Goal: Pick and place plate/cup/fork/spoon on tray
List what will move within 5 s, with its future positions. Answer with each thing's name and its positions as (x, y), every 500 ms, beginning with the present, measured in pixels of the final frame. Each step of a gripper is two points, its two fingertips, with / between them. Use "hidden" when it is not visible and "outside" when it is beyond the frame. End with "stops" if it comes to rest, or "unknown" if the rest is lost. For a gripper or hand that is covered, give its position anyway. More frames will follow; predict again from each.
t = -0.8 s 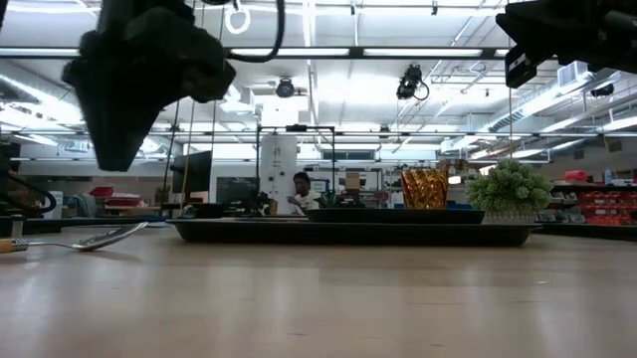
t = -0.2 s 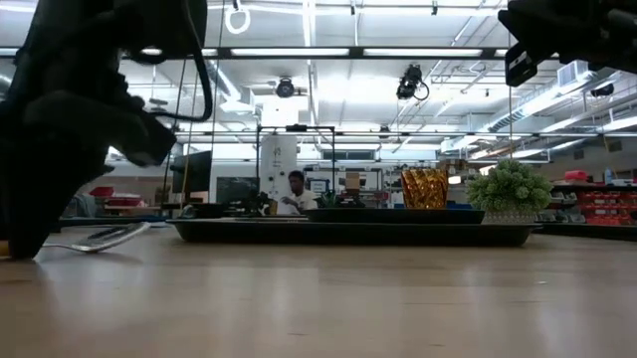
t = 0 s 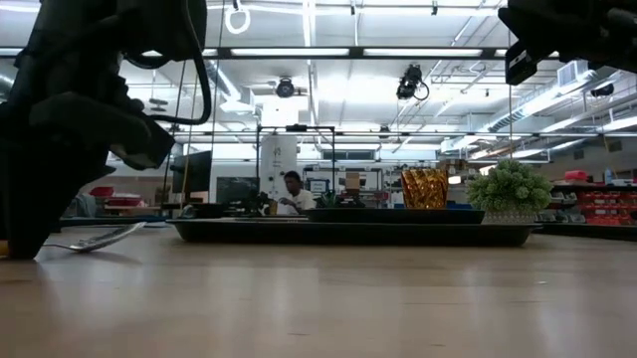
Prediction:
metal fork with wooden handle: (52, 243) (50, 244) (62, 179) (153, 194) (245, 209) (251, 221) stops
robot's left gripper: outside/(6, 267) outside (57, 190)/(63, 187) (239, 169)/(245, 167) (247, 214)/(252, 212) (239, 228)/(252, 225) (263, 165)/(271, 158) (283, 99)/(281, 95) (239, 33)/(231, 19) (166, 3)/outside (136, 10)/outside
robot's right gripper: (513, 16)/(504, 25) (512, 16)/(504, 25) (512, 17)/(504, 26) (509, 16)/(501, 25) (508, 16)/(501, 25) (508, 16)/(501, 25) outside/(510, 7) (499, 51)/(494, 58) (488, 62)/(486, 69) stops

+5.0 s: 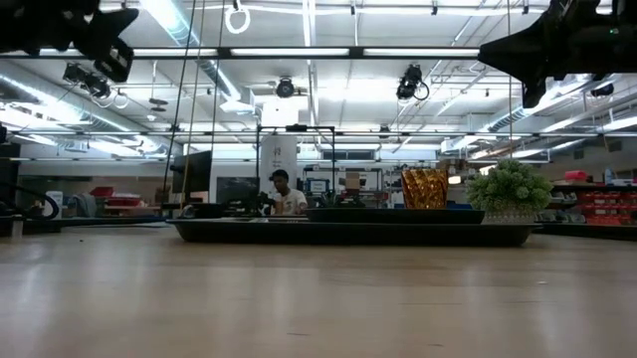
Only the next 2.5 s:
robot's left gripper: (136, 10)/outside (135, 36)/(113, 21) stops

